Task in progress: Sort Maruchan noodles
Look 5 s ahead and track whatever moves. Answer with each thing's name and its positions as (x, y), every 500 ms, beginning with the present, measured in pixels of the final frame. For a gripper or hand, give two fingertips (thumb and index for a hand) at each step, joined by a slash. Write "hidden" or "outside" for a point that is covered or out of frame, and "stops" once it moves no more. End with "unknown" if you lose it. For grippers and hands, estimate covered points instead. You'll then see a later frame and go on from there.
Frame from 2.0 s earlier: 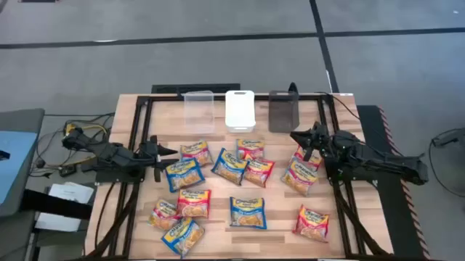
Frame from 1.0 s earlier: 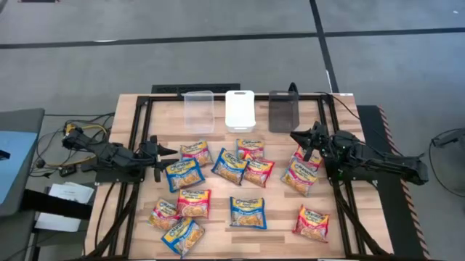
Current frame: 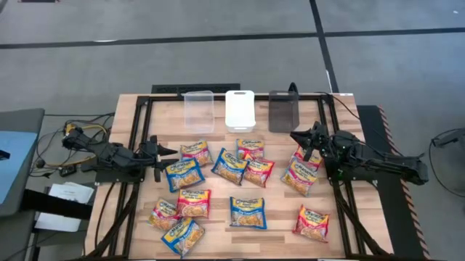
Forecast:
robot's left gripper: (178, 153)/(179, 160) (178, 153)/(179, 160) (178, 153)/(179, 160) (178, 153)/(179, 160) (178, 153)/(179, 160) (178, 152)/(179, 159) (178, 151)/(179, 158) (176, 146)/(179, 154) (173, 140)/(178, 147) (173, 140)/(176, 148) (160, 127)/(163, 135)

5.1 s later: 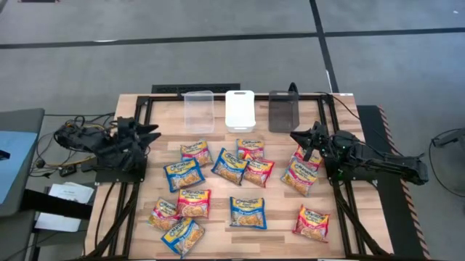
robot's left gripper: (159, 125)/(162, 134) (159, 130)/(163, 140) (158, 139)/(163, 148) (161, 144)/(166, 153) (165, 152)/(170, 162) (170, 159)/(174, 170) (174, 153)/(177, 163) (177, 156)/(180, 165) (177, 158)/(180, 167) (179, 163)/(181, 172) (181, 169)/(183, 174)

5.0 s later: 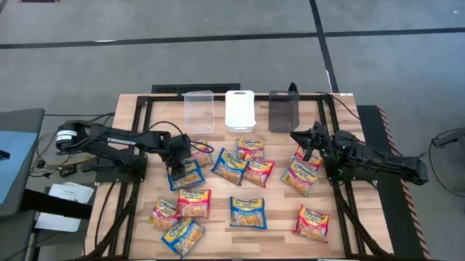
blue noodle packet: (185, 175) (186, 176) (189, 174) (194, 166) (201, 149) (201, 105) (199, 93) stops
robot's left gripper: (181, 169)/(183, 174) (183, 174)/(183, 174) (186, 169)/(186, 169) (191, 163)/(191, 163) (196, 144)/(196, 144) (193, 103)/(193, 103) (194, 91)/(194, 91) stops

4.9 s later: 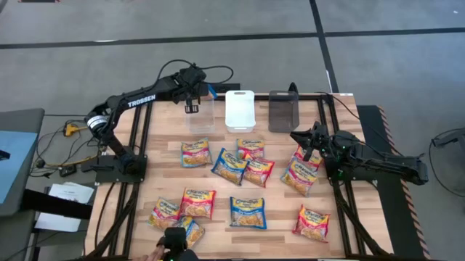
human hand: (166, 254)/(161, 246) (168, 254)/(163, 246) (168, 253)/(163, 244) (169, 254)/(164, 245) (170, 256)/(165, 248) (174, 256)/(171, 248) (178, 253)/(176, 245) (181, 251)/(181, 242) (183, 248)/(185, 239) (179, 244)/(184, 234) (183, 246)/(187, 237)
robot's left gripper: (195, 91)/(195, 91) (194, 97)/(194, 97) (194, 96)/(194, 96) (195, 95)/(196, 100) (195, 91)/(196, 97) (201, 85)/(202, 91) (213, 93)/(214, 99) (212, 93)/(214, 97) (217, 86)/(219, 91) (220, 69)/(222, 73) (218, 86)/(220, 90)

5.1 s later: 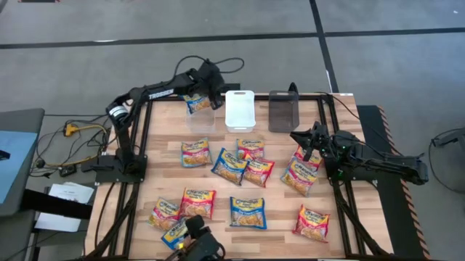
human hand: (184, 247)/(188, 238) (184, 249)/(186, 240) (189, 250)/(187, 241) (193, 250)/(187, 242) (195, 254)/(188, 248) (198, 259)/(191, 254) outside outside outside outside outside
robot's left gripper: (217, 89)/(219, 93) (212, 93)/(214, 98) (211, 103)/(213, 107) (210, 99)/(211, 103) (210, 92)/(212, 97) (221, 96)/(223, 101) (244, 86)/(247, 90) (245, 85)/(247, 89) (225, 88)/(226, 93) (200, 95)/(202, 101) (191, 99)/(193, 104)
robot's right gripper: (290, 135)/(291, 133) (290, 135)/(291, 133) (290, 135)/(291, 133) (290, 135)/(291, 133) (290, 135)/(291, 133) (290, 135)/(291, 133) (290, 136)/(291, 133) (291, 134)/(292, 131) (302, 124)/(304, 116) (345, 105)/(346, 95) (348, 101)/(349, 91)

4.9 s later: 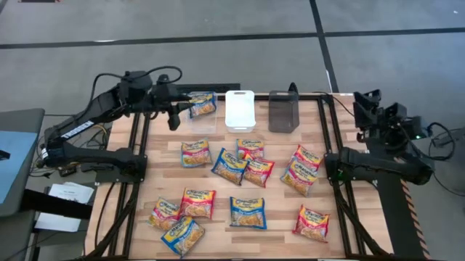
pink noodle packet: (299, 177) (299, 177) (299, 177) (299, 177) (299, 177) (299, 177) (301, 177) (302, 178) (303, 177) (299, 171) (293, 154)
robot's left gripper: (192, 98)/(193, 104) (193, 107)/(194, 113) (188, 114)/(190, 119) (194, 120)/(195, 125) stops
robot's right gripper: (353, 101)/(354, 91) (323, 103)/(326, 94) (304, 122)/(307, 117) (298, 147)/(303, 143) (301, 166)/(307, 161) (301, 174)/(307, 168) (305, 173)/(311, 166) (306, 174)/(312, 167) (308, 172)/(309, 170) (304, 169)/(304, 169) (298, 150)/(298, 150)

